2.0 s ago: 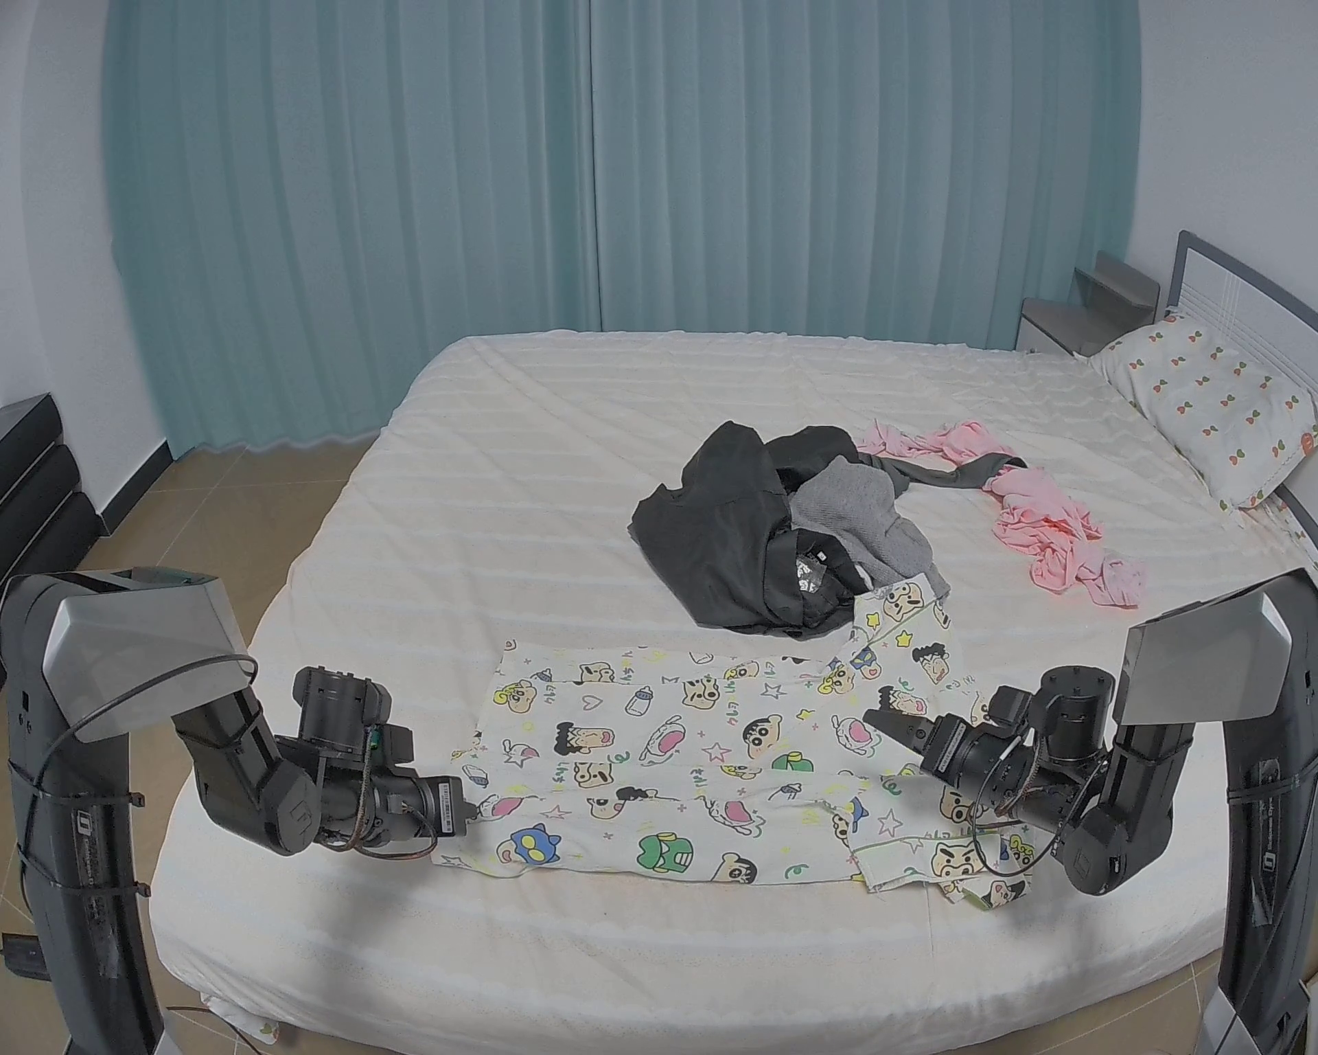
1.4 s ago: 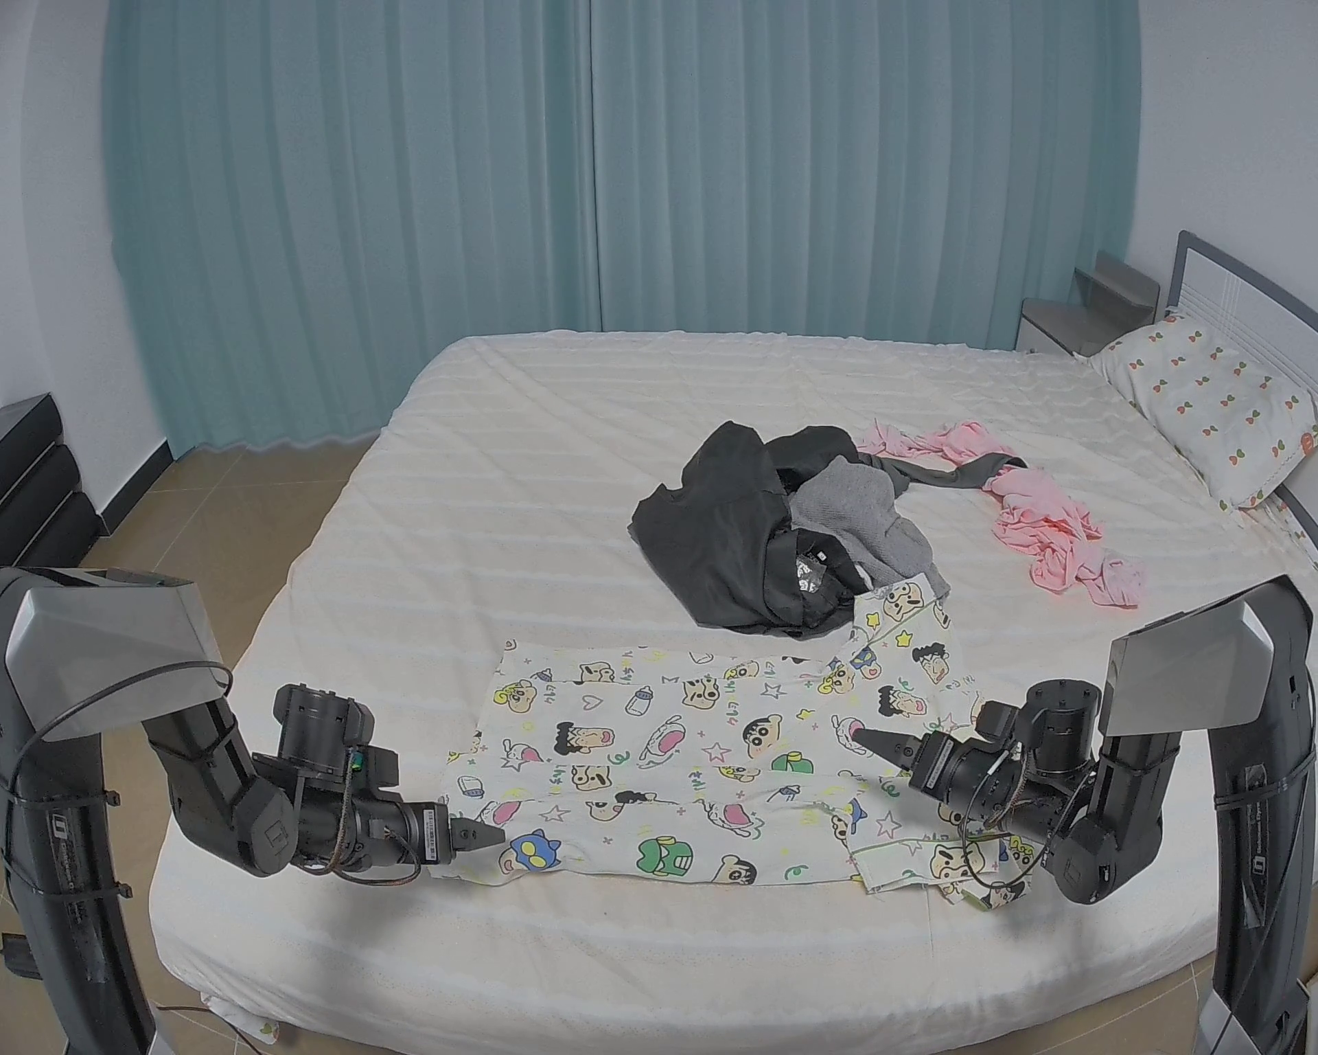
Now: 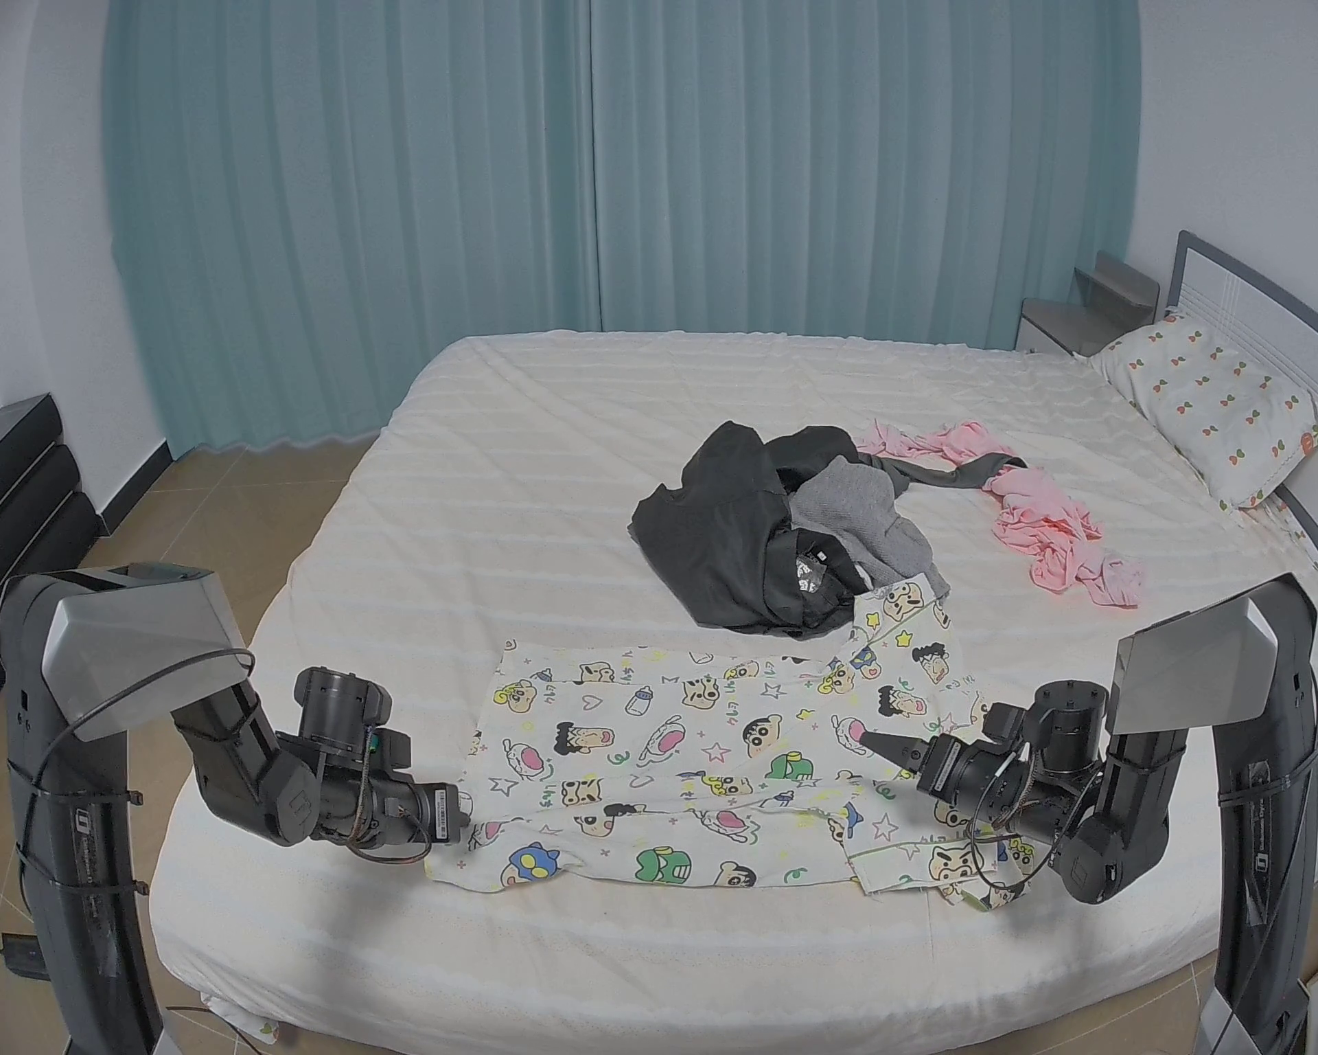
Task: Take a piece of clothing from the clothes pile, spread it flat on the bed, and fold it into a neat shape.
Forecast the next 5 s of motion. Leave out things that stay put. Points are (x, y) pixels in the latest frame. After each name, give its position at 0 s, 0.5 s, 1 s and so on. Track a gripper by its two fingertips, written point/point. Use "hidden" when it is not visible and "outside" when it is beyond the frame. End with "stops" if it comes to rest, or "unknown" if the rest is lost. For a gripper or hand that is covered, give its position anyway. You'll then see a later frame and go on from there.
robot's left gripper: (458, 825)/(461, 825) (454, 815)/(458, 816) (459, 810)/(462, 811) (462, 805)/(465, 805) (462, 805)/(466, 805) (462, 806)/(465, 806) (462, 805)/(466, 805) (456, 778)/(459, 778) (479, 770)/(483, 770) (489, 773)/(493, 773) (441, 776)/(523, 770)
robot's right gripper: (866, 737)/(916, 763) (880, 725)/(929, 752) (950, 757)/(1006, 781) (934, 803)/(988, 823) (916, 795)/(971, 815) (936, 801)/(990, 816) (938, 791)/(943, 793) (957, 754)/(959, 755) (970, 780)/(972, 782) (979, 812)/(981, 813) (963, 782)/(1017, 810)

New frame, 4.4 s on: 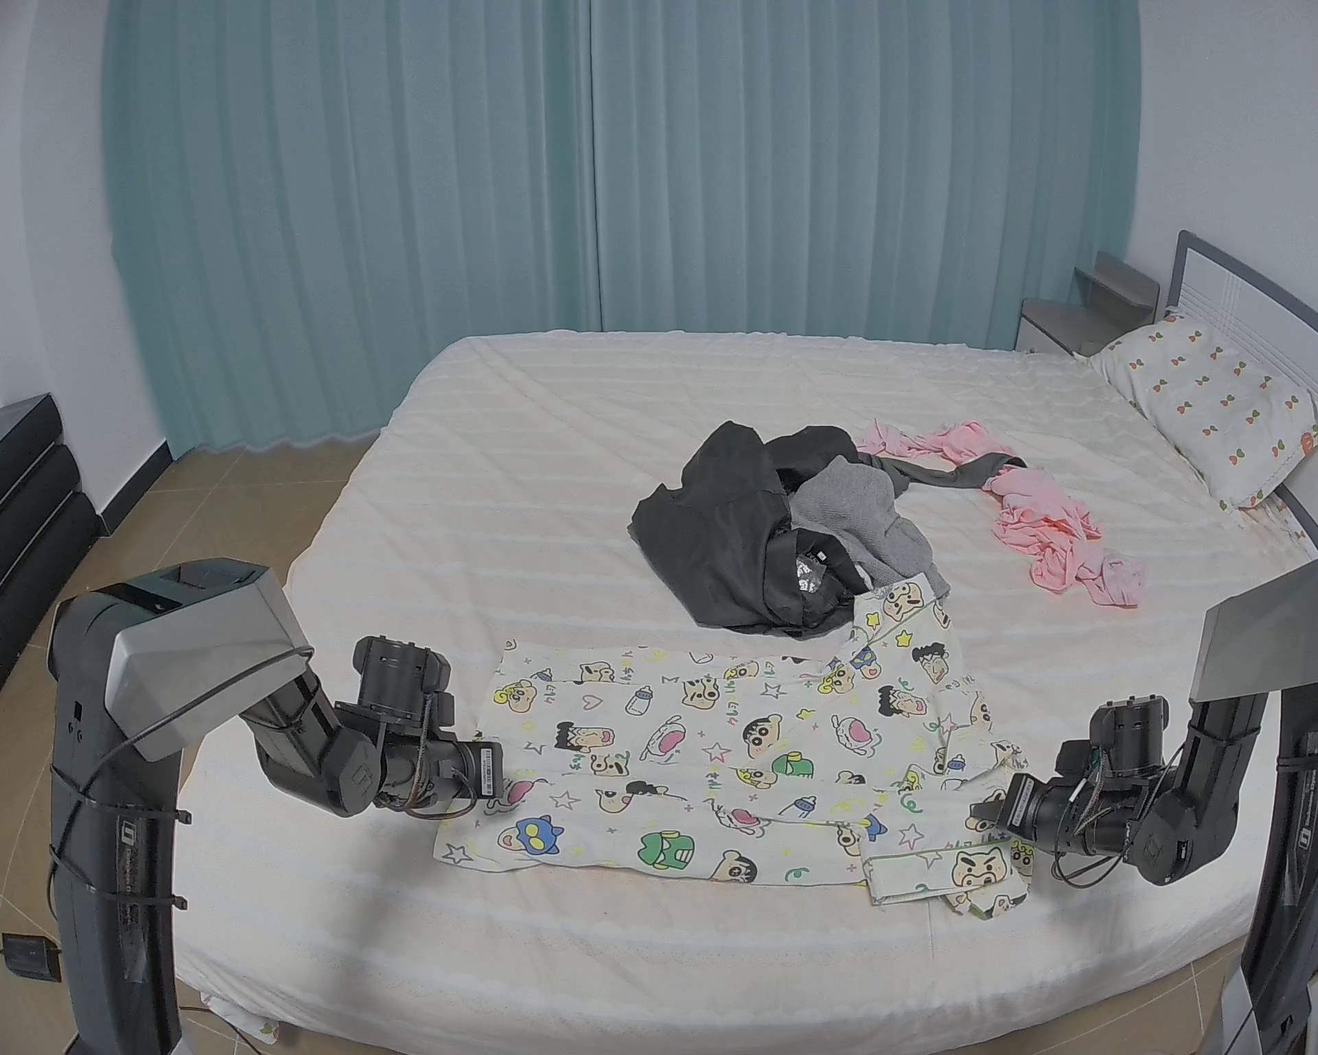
white cartoon-print shirt: (752, 762) (751, 762) (750, 761) (750, 765) (751, 808) (753, 830) (754, 833) (754, 833) (753, 831) (752, 828) (748, 820)
robot's left gripper: (486, 772)/(490, 772) (454, 775)/(529, 770) (402, 763)/(477, 728) (397, 735)/(467, 687) (412, 724)/(484, 677) (442, 724)/(520, 697) (479, 735)/(556, 715) (485, 742)/(559, 725) (514, 732)/(517, 731) (504, 691)/(507, 690) (497, 639)/(500, 638)
robot's right gripper: (979, 810)/(981, 811) (956, 787)/(1010, 814) (982, 768)/(1034, 797) (984, 765)/(1036, 794) (984, 762)/(1036, 791) (981, 762)/(1033, 790) (974, 769)/(1027, 796) (973, 770)/(1025, 796) (971, 755)/(1023, 782) (948, 706)/(1000, 737) (922, 665)/(976, 698)

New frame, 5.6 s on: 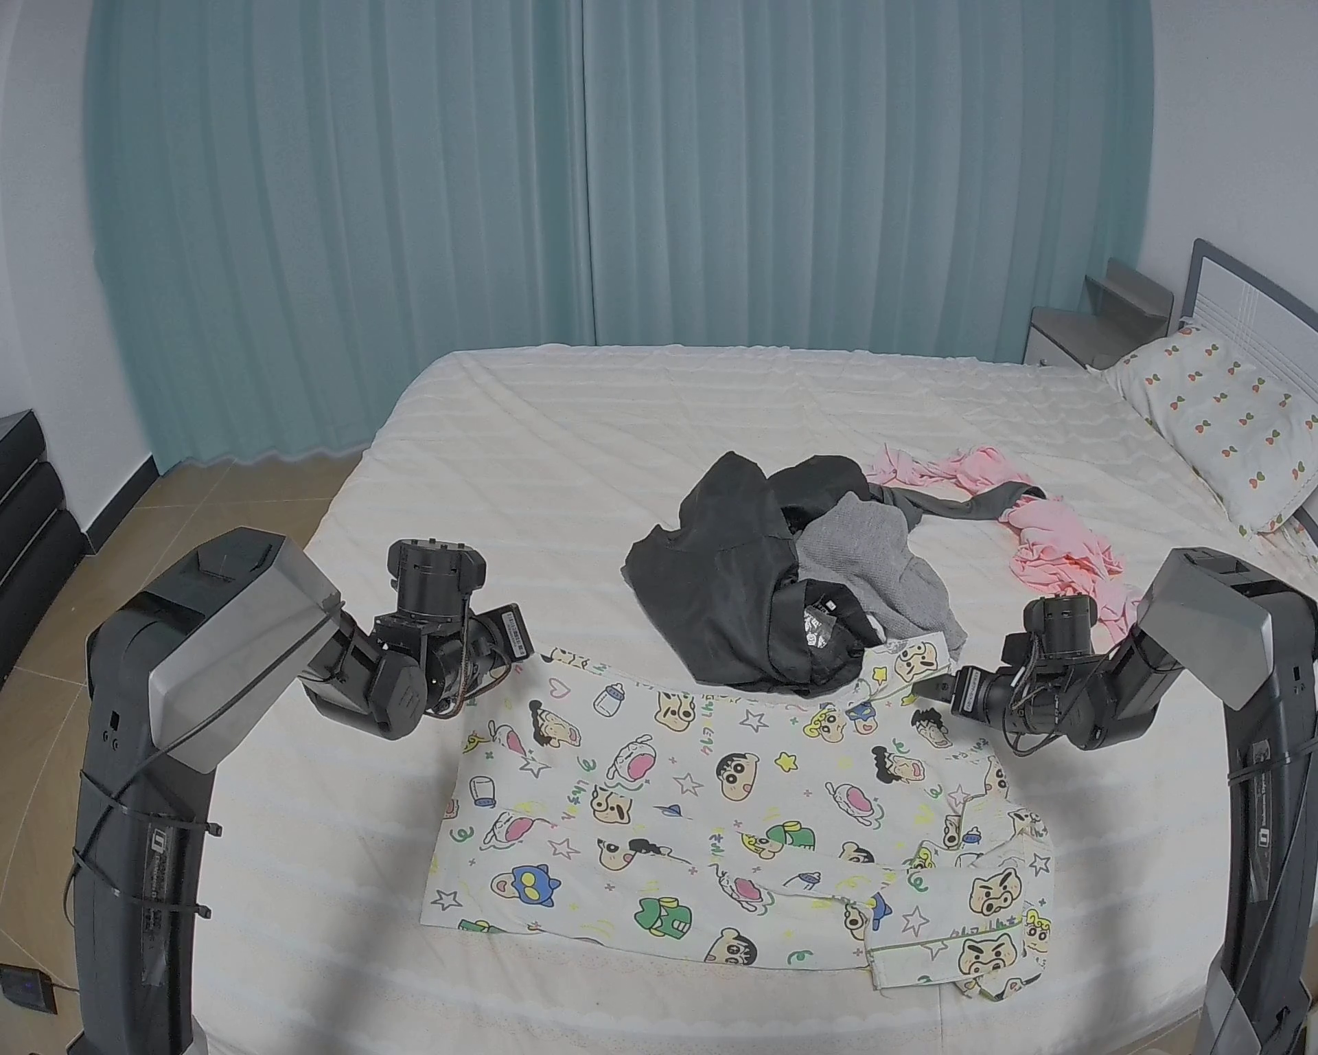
white cartoon-print shirt: (743, 810) (743, 812) (743, 808) (743, 804) (743, 807) (744, 821) (745, 848) stops
robot's left gripper: (495, 633)/(499, 632) (495, 640)/(499, 639) (490, 638)/(494, 637) (484, 624)/(488, 623) (478, 638)/(482, 637) (467, 674)/(471, 673) (453, 750)/(457, 750) (422, 796)/(502, 793) (389, 817)/(457, 778) (379, 809)/(430, 754) (373, 811)/(420, 751)
robot's right gripper: (913, 690)/(971, 709) (904, 689)/(939, 701) (923, 675)/(925, 676) (945, 655)/(947, 656) (952, 670)/(954, 671) (968, 713)/(969, 714) (970, 790)/(972, 790) (953, 850)/(990, 840) (994, 811)/(1041, 807) (911, 775)/(963, 789) (920, 806)/(981, 823)

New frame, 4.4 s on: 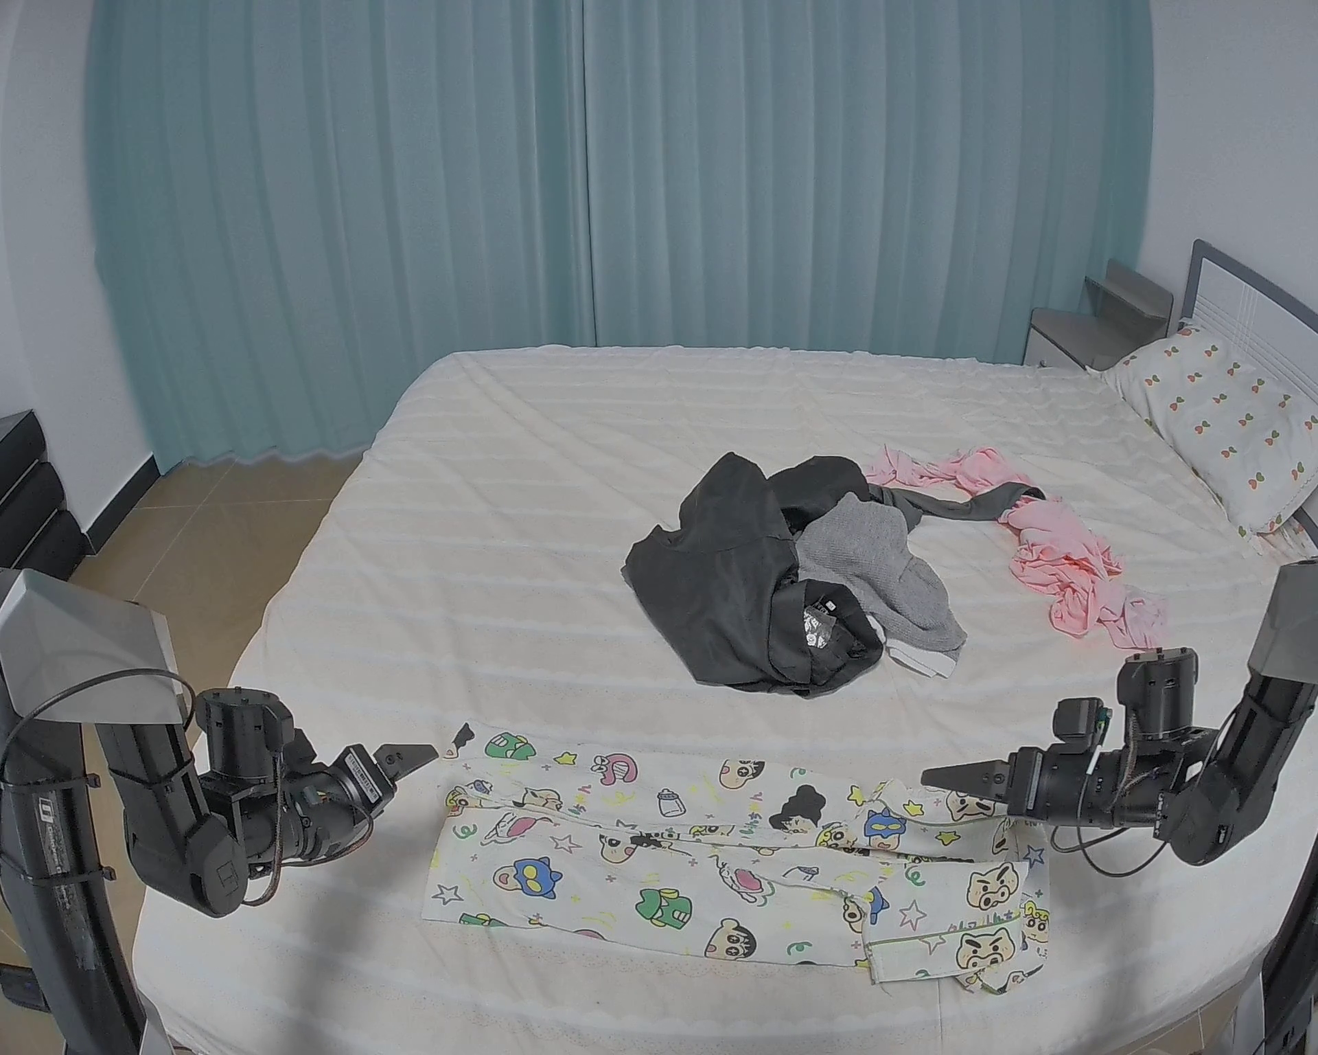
robot's left gripper: (380, 808)/(432, 755) (374, 810)/(422, 751) (375, 811)/(423, 751) (377, 800)/(425, 742) (381, 806)/(429, 750) (381, 807)/(429, 751) (381, 808)/(429, 751) (381, 807)/(430, 751) (406, 791)/(459, 737) (418, 734)/(487, 700) (450, 740)/(505, 719)
robot's right gripper: (921, 772)/(969, 786) (915, 810)/(976, 826) (917, 740)/(979, 757) (861, 741)/(932, 750) (872, 781)/(891, 782) (873, 768)/(877, 768) (830, 752)/(889, 755) (872, 785)/(948, 800) (904, 781)/(968, 817) (904, 785)/(966, 819) (904, 794)/(965, 826)

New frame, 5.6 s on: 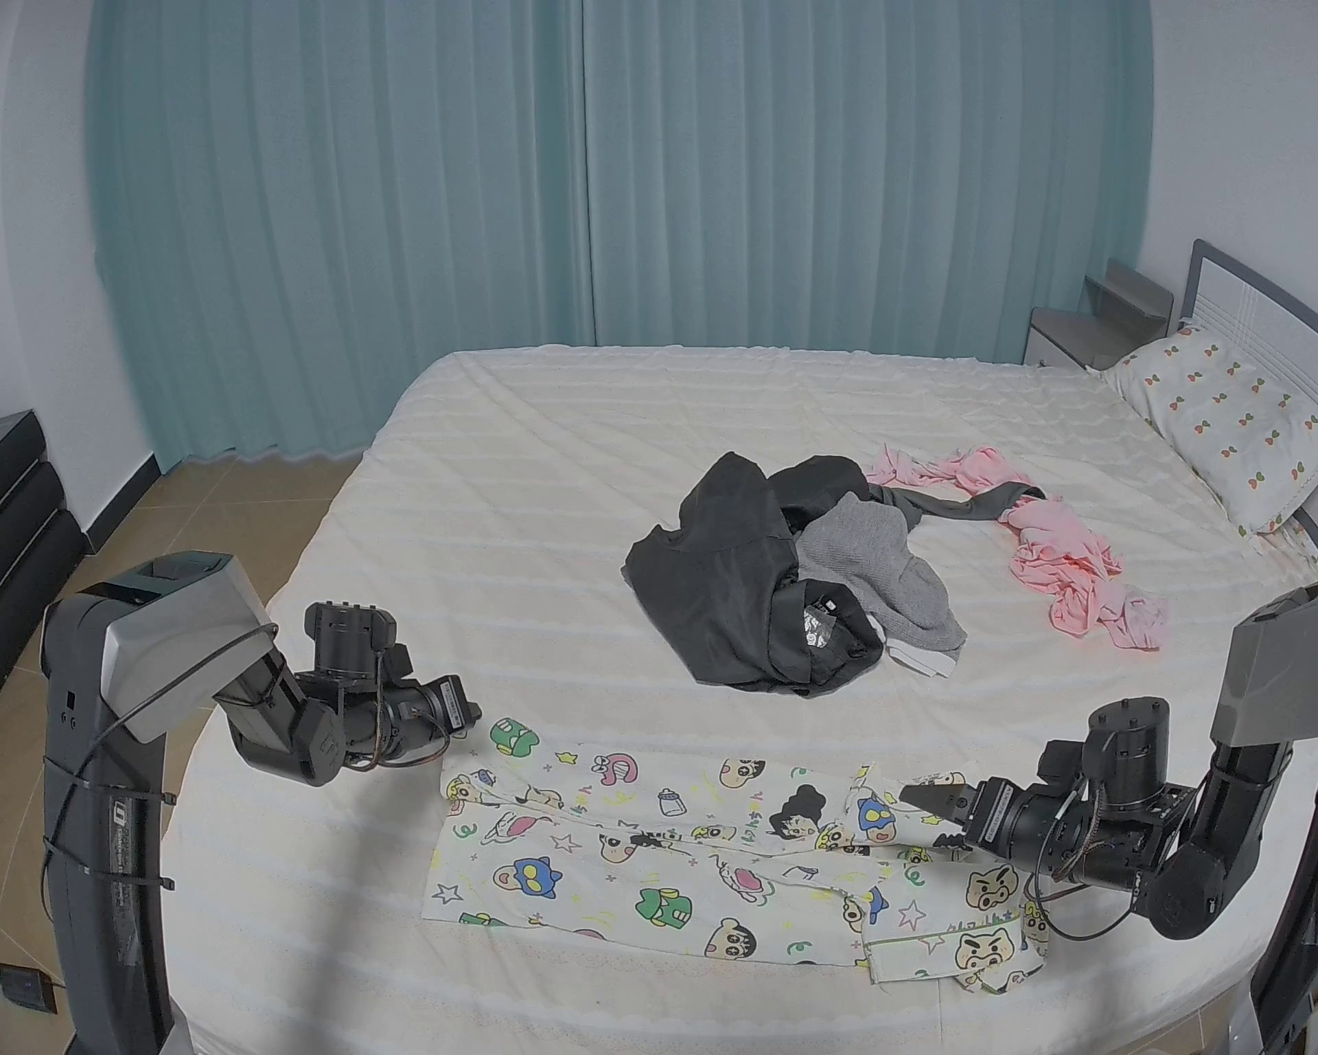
white cartoon-print shirt: (739, 853) (729, 839) (725, 839) (735, 851) (735, 851) (735, 851) (729, 852) (723, 853) (679, 849) (578, 837) (485, 823)
robot's left gripper: (470, 704)/(472, 703) (466, 648)/(469, 647) (458, 669)/(461, 669) (418, 737)/(458, 730) (427, 764)/(499, 752) (452, 790)/(529, 786) (488, 805)/(492, 805) (449, 784)/(454, 784) (382, 756)/(387, 756) (270, 718)/(274, 717) (185, 674)/(189, 673)
robot's right gripper: (906, 793)/(967, 825) (906, 795)/(967, 828) (905, 799)/(966, 830) (904, 805)/(966, 837) (905, 810)/(967, 840) (905, 811)/(967, 841) (907, 809)/(968, 840) (916, 797)/(975, 830) (926, 777)/(979, 817) stops

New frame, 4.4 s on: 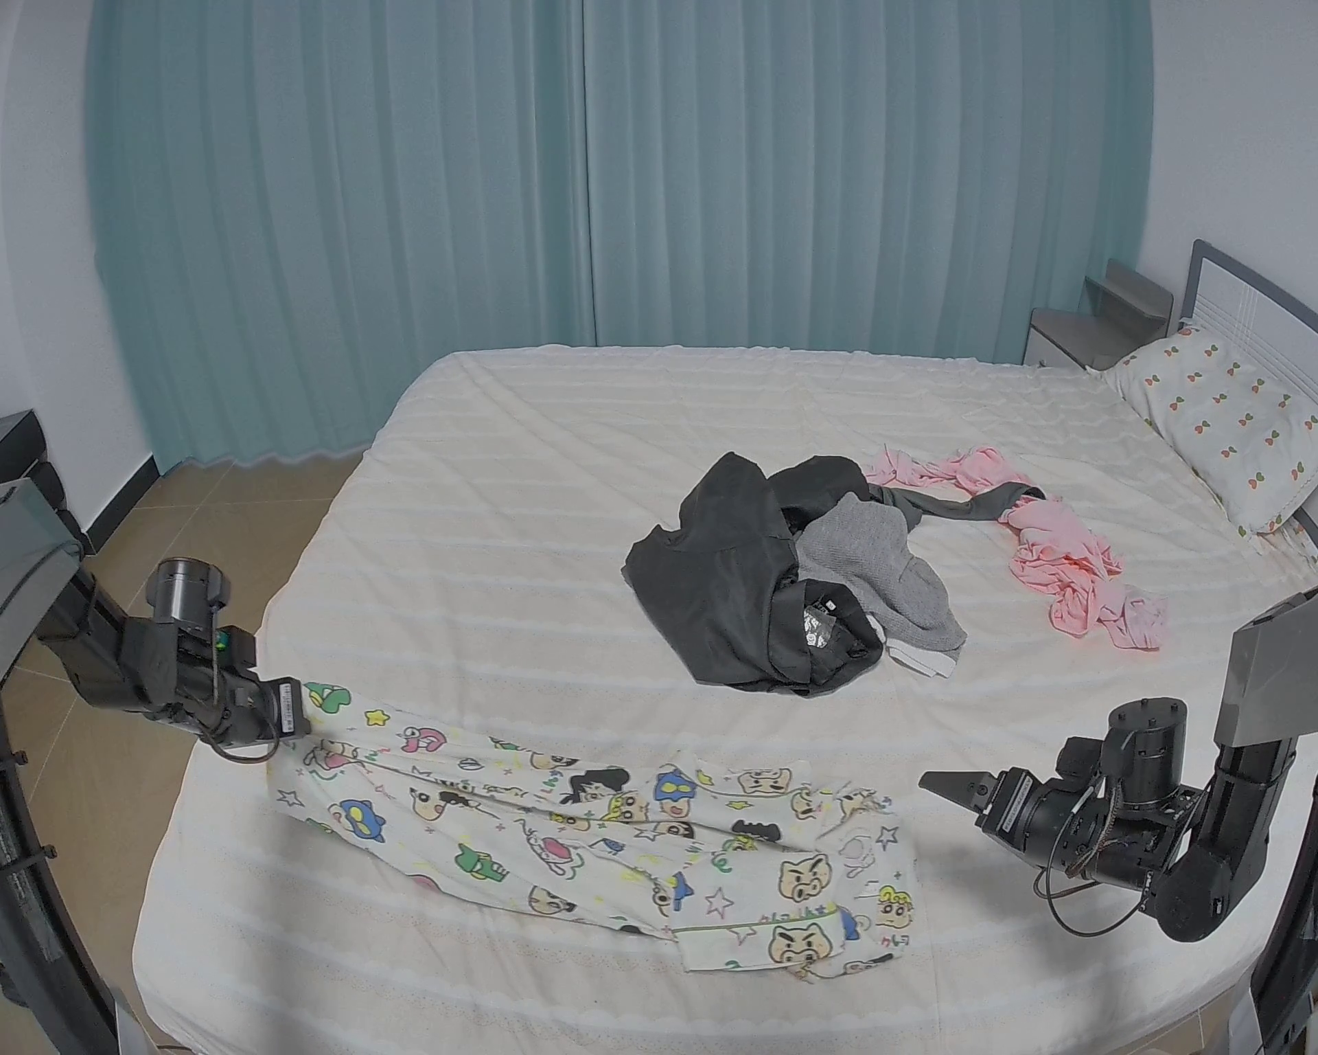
white cartoon-print shirt: (601, 841) (484, 822) (491, 827) (537, 837) (579, 849) (583, 841) (584, 831) (585, 822) (587, 810) (611, 810) (675, 815)
robot's left gripper: (294, 729)/(298, 728) (194, 680)/(198, 679) (251, 666)/(255, 665) (467, 676)/(473, 674) (608, 712)/(629, 705) (545, 717)/(643, 672) (394, 759)/(481, 692) (332, 774)/(420, 710) (307, 783)/(398, 726) (301, 773)/(390, 714) (299, 777)/(387, 718)
robot's right gripper: (926, 779)/(980, 818) (928, 778)/(981, 818) (931, 774)/(983, 815) (929, 776)/(982, 816) (927, 778)/(980, 818) (918, 786)/(972, 823) (903, 807)/(958, 841) (901, 817)/(957, 850) stops

